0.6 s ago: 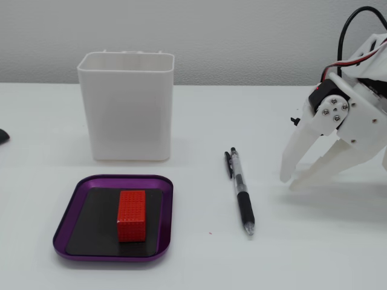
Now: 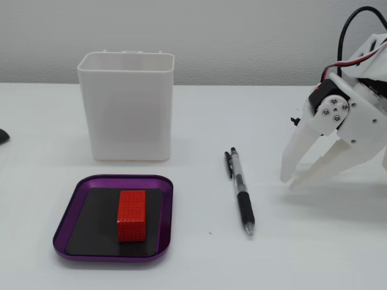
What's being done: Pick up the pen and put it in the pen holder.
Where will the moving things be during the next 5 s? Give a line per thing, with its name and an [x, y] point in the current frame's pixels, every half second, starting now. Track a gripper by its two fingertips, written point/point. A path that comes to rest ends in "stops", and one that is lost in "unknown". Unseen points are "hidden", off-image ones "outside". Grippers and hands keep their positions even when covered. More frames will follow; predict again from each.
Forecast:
black and clear pen: [241, 190] [241, 190] [241, 190] [241, 190] [241, 190] [241, 190] [241, 190] [242, 190] [250, 184] [246, 144] [201, 92]
white pen holder: [127, 106] [127, 106] [127, 106] [127, 106] [127, 106] [127, 106] [127, 106] [127, 106] [127, 106] [126, 106] [119, 106]
white robot gripper: [284, 181]/[291, 189] [284, 181]/[291, 189] [284, 181]/[291, 189] [284, 181]/[291, 189] [279, 170]/[286, 178] [235, 130]/[271, 148] [228, 197]/[278, 200] [234, 200]/[260, 203] [243, 195]/[262, 198] [241, 155]/[262, 157] [201, 92]/[226, 87]

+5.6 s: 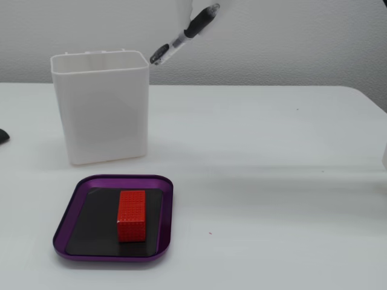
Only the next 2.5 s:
black and clear pen: [184, 36] [155, 13] [139, 64] [125, 80] [128, 79] [130, 80]
white robot gripper: [185, 30]/[202, 33] outside [141, 50]/[164, 53] [102, 59]/[157, 73] outside [212, 112]/[271, 133]

